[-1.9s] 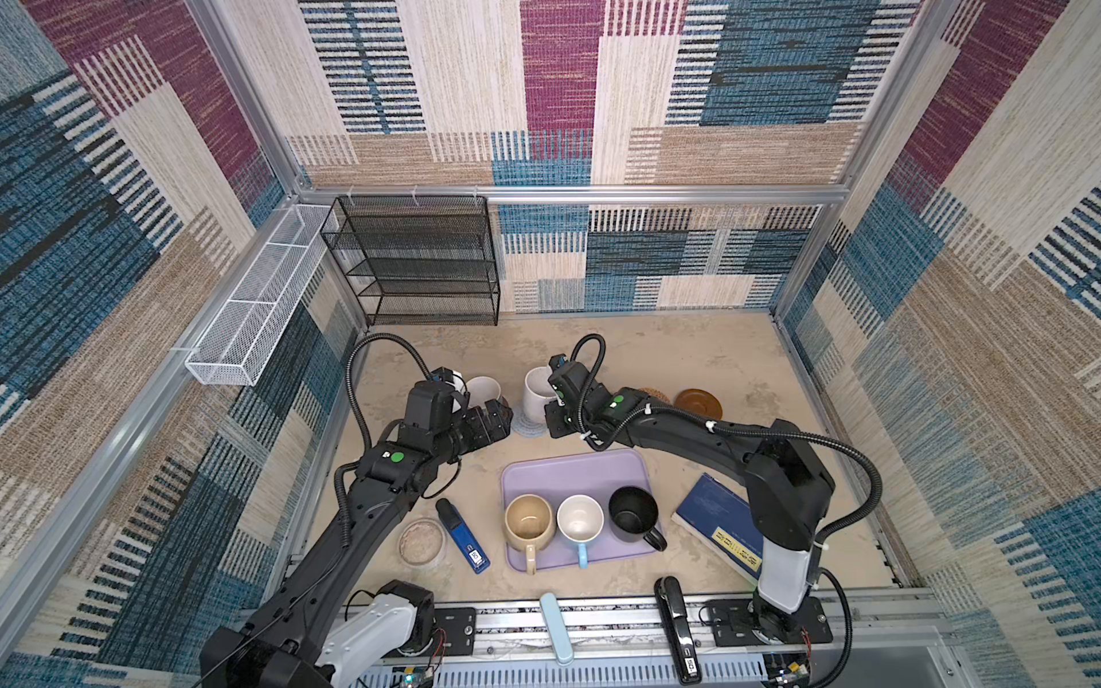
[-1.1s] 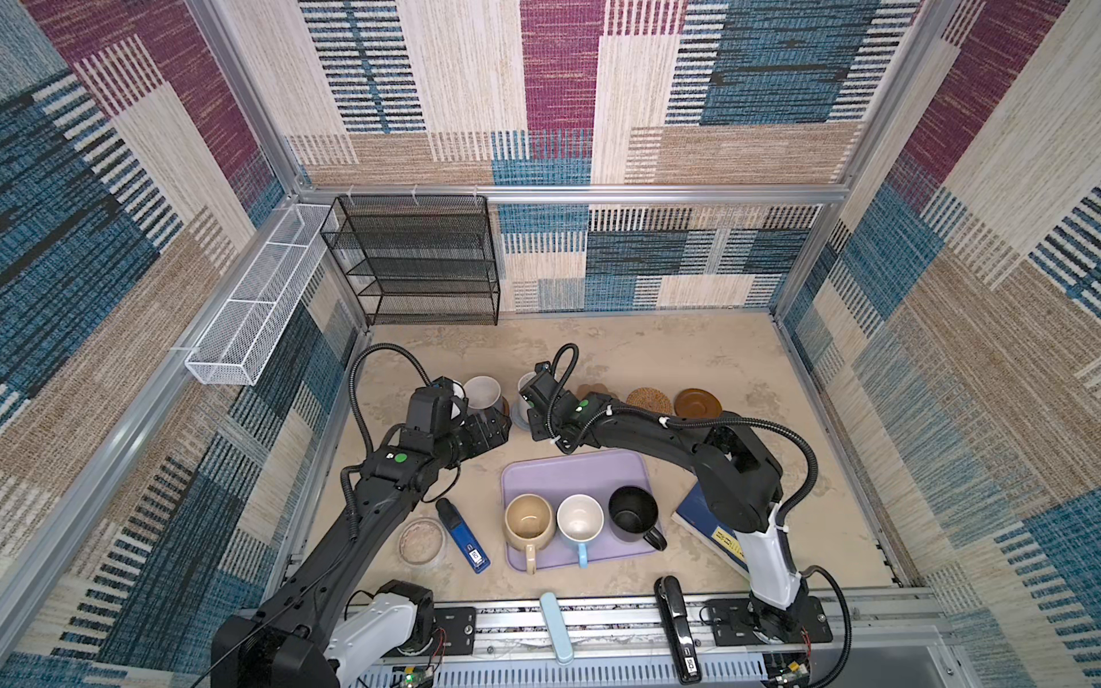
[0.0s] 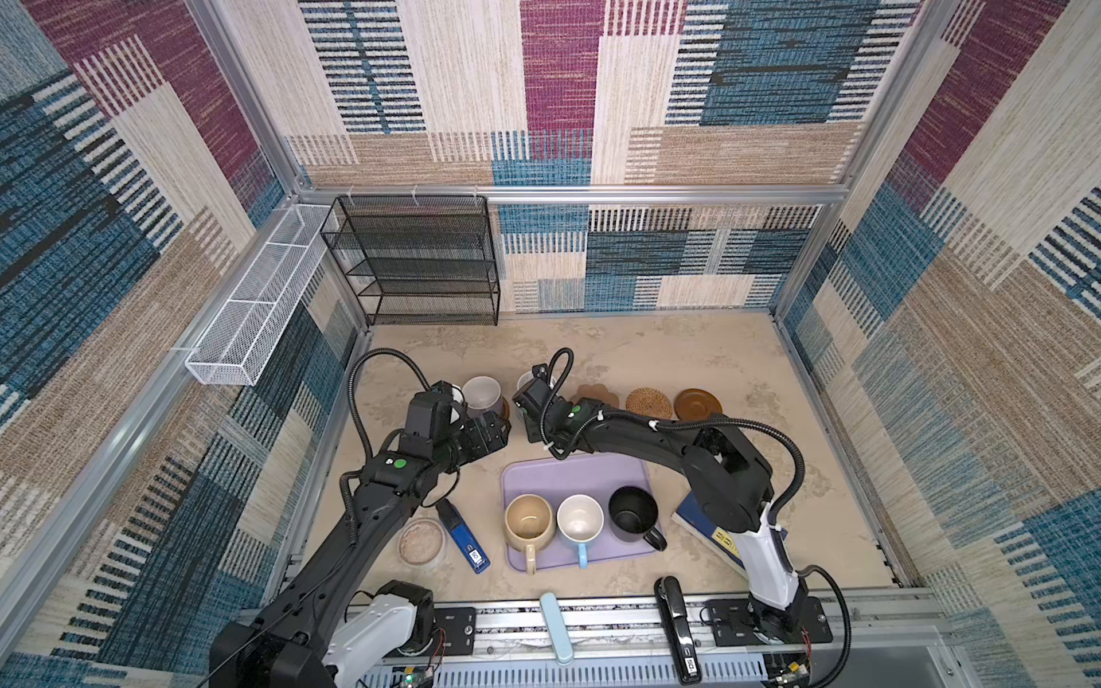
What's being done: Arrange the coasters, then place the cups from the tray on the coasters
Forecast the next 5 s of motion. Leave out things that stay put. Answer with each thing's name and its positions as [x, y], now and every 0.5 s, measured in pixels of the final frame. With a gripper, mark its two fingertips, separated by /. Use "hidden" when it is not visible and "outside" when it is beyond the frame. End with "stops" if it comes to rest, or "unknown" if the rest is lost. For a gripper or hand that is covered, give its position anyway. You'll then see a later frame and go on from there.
beige mug: [530, 525] [530, 525] [530, 525] [530, 525] [530, 525] [530, 524] [530, 523] [530, 515] [530, 511] [527, 502] [531, 474]
robot's left gripper: [472, 442]/[509, 424] [473, 441]/[509, 424] [472, 443]/[509, 425] [478, 460]/[516, 446] [490, 513]/[536, 515] [502, 542]/[544, 553] [516, 547]/[538, 552] [517, 542]/[533, 545] [520, 541]/[527, 542] [515, 536]/[524, 537] [512, 508]/[521, 508]
robot's right gripper: [540, 416]/[548, 414] [532, 421]/[550, 417] [528, 423]/[546, 420] [525, 423]/[566, 414] [549, 444]/[587, 429] [576, 448]/[612, 434] [584, 453]/[619, 439] [587, 455]/[622, 442] [587, 460]/[621, 447] [584, 473]/[613, 453] [582, 459]/[607, 437]

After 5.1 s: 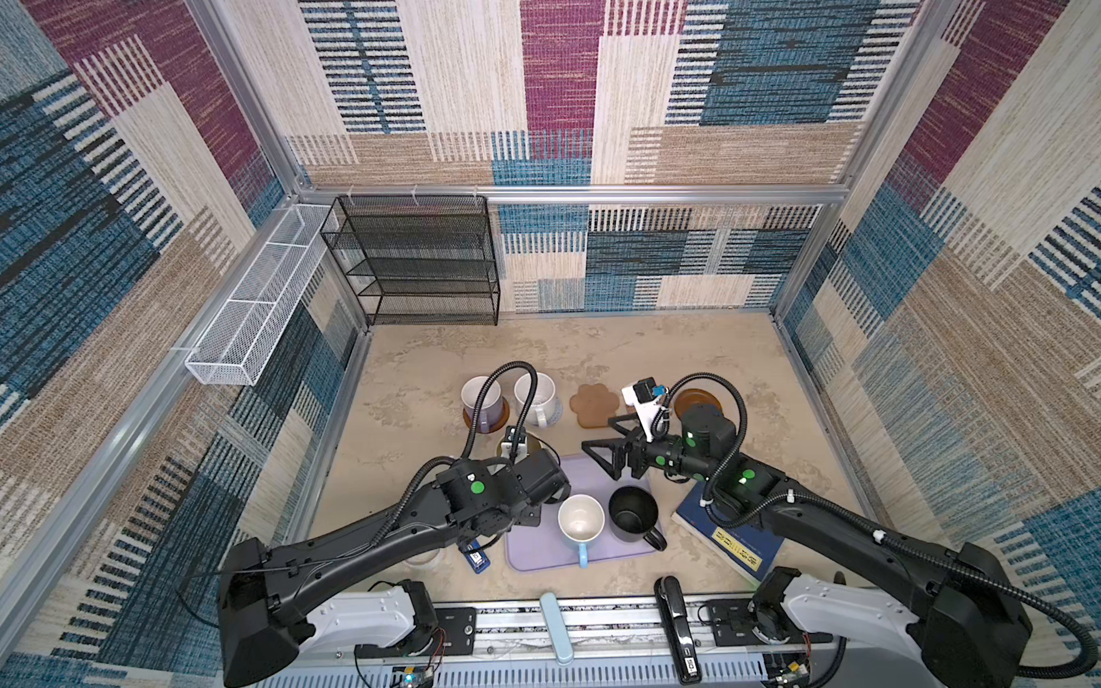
beige mug: [532, 466] [585, 406] hidden hidden hidden hidden hidden [599, 394] hidden [599, 394] [599, 394]
robot's left gripper: [514, 495]/[523, 496] [556, 437]/[565, 439] [592, 408]/[600, 408] [596, 413]/[604, 412] [597, 417]/[604, 416] [597, 418]/[604, 417] [589, 423]/[610, 419] [599, 429]/[617, 425] [580, 417]/[621, 408] [530, 435]/[573, 428] [520, 479]/[560, 475]
robot's right gripper: [583, 444]/[608, 421] [619, 382]/[647, 371] [645, 384]/[675, 380] [654, 383]/[686, 380] [654, 384]/[687, 382] [653, 384]/[686, 382] [654, 385]/[686, 383] [654, 386]/[687, 385] [644, 383]/[675, 382] [617, 432]/[650, 424] [599, 502]/[624, 490]

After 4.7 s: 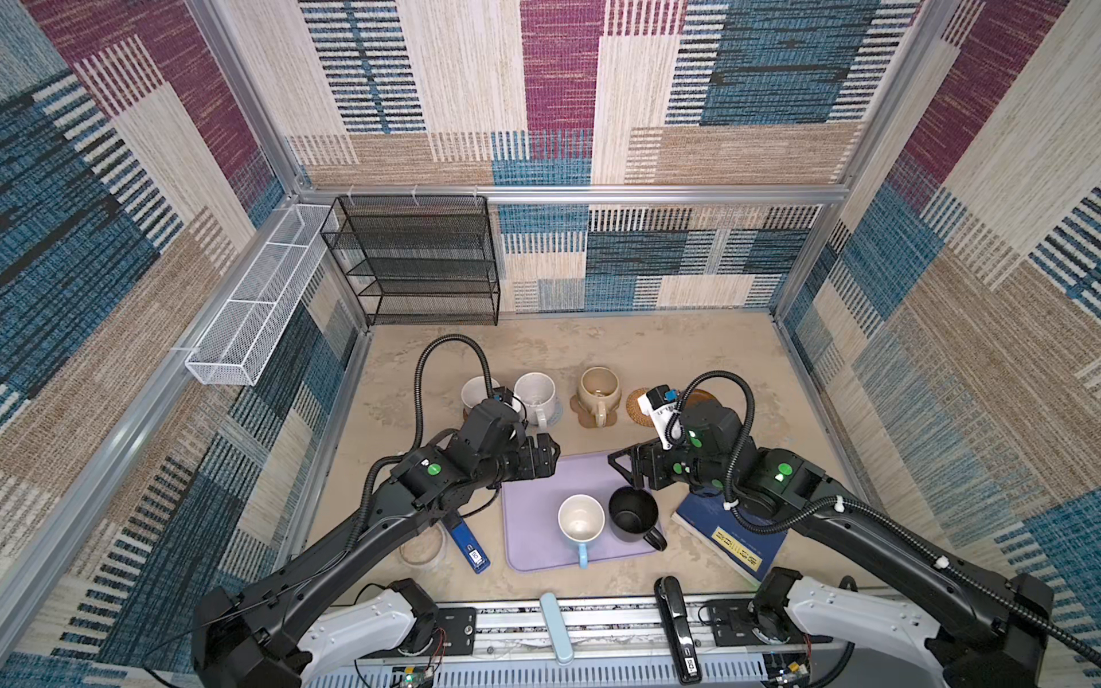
light blue mug with white inside: [581, 521] [581, 521] [581, 520] [577, 515] [575, 508] [577, 498] [582, 478] [603, 432] [669, 372] [666, 379] [659, 384]
robot's left gripper: [516, 455]/[558, 450] [518, 487]/[558, 484] [511, 495]/[551, 491] [509, 502]/[550, 498] [507, 508]/[549, 502] [509, 508]/[550, 501] [507, 496]/[547, 489] [537, 465]/[571, 461] [578, 420]/[615, 415] [593, 413]/[631, 406] [593, 417]/[632, 410]
robot's right gripper: [609, 460]/[638, 450] [593, 532]/[614, 520] [577, 561]/[599, 549] [573, 548]/[590, 540] [578, 538]/[591, 533] [581, 533]/[588, 530] [579, 511]/[585, 508] [602, 459]/[608, 457] [667, 399]/[674, 399] [662, 405]/[668, 405] [657, 408]/[663, 408]

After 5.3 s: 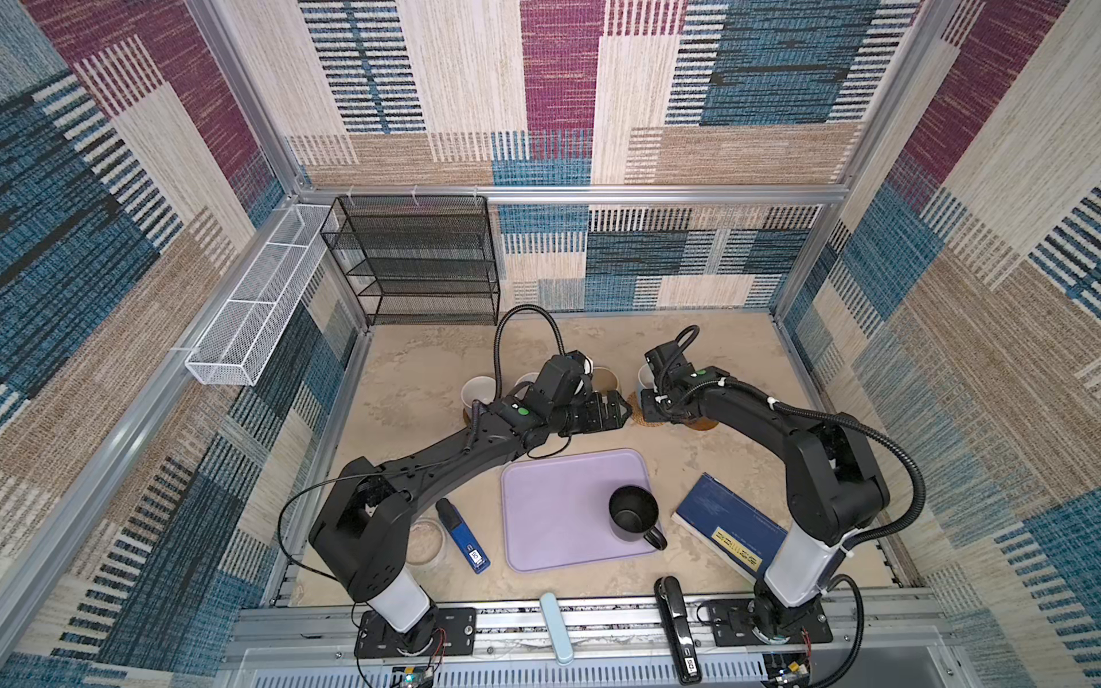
black mug: [635, 514] [635, 514] [635, 514] [635, 514] [635, 514] [635, 514] [633, 513] [624, 504] [620, 498] [617, 492] [616, 485]
robot's left gripper: [593, 418]/[632, 411] [592, 420]/[630, 413] [588, 420]/[627, 413] [580, 421]/[619, 414] [574, 444]/[611, 440] [560, 472]/[596, 469] [560, 480]/[595, 476] stops
robot's right gripper: [652, 409]/[658, 409] [651, 413]/[657, 413] [644, 412]/[660, 411] [637, 405]/[680, 404] [630, 457]/[671, 450] [627, 518]/[664, 505] [622, 551]/[654, 535] [626, 533]/[640, 527] [622, 526]/[635, 520] [621, 518]/[632, 514] [620, 513]/[626, 510]

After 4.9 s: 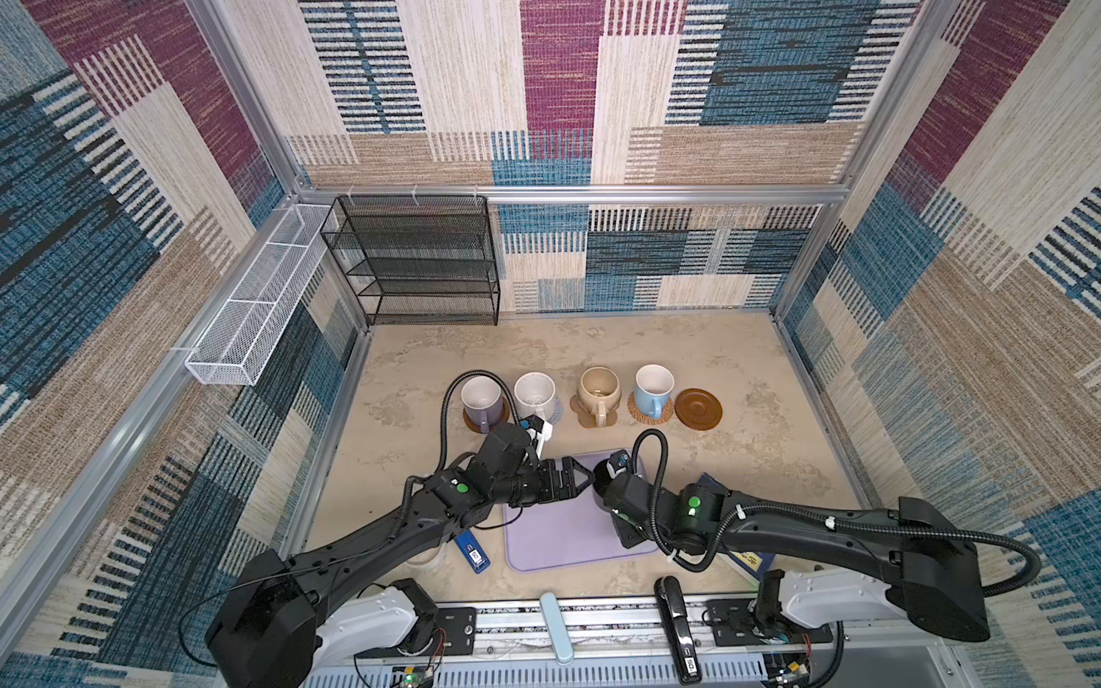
black mug: [616, 487] [614, 480] [624, 444] [665, 390] [716, 362] [714, 377] [708, 390] stops
robot's left gripper: [559, 485]/[594, 478] [562, 482]/[594, 471] [574, 462]/[602, 451] [593, 424]/[623, 415] [613, 403]/[645, 392] [625, 398]/[659, 386] [625, 400]/[659, 387] [624, 405]/[657, 392] [625, 405]/[658, 393] [611, 408]/[645, 397] [497, 391]/[543, 383]
robot's right gripper: [621, 514]/[626, 511] [618, 508]/[625, 505] [625, 474]/[633, 472] [670, 405]/[678, 404] [714, 381]/[722, 382] [710, 399]/[717, 400] [703, 410]/[710, 410] [703, 409]/[710, 409] [698, 411]/[716, 412] [703, 404]/[723, 406] [706, 389]/[751, 398]

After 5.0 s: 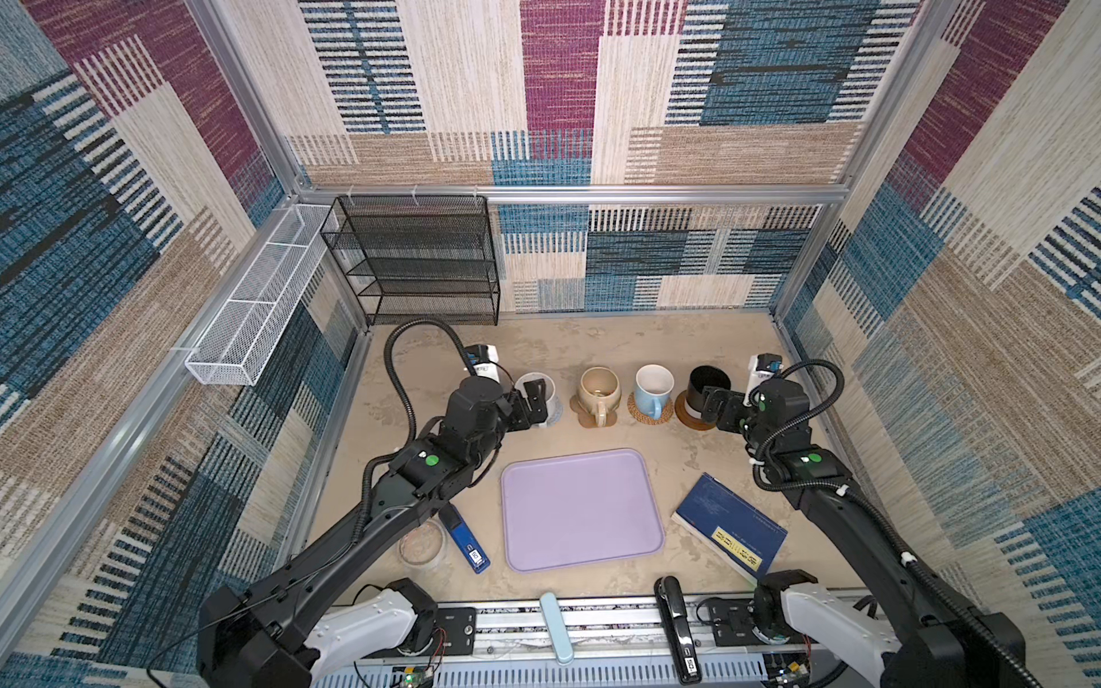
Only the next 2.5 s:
robot's left gripper: [500, 391]/[545, 383] [386, 411]/[435, 396] [393, 421]/[440, 413] [409, 422]/[453, 418] [407, 416]/[450, 412] [413, 412]/[455, 410]
robot's right gripper: [705, 389]/[750, 399] [742, 372]/[789, 384] [732, 393]/[777, 400] [721, 401]/[766, 405] [707, 402]/[751, 402] [707, 401]/[751, 402]

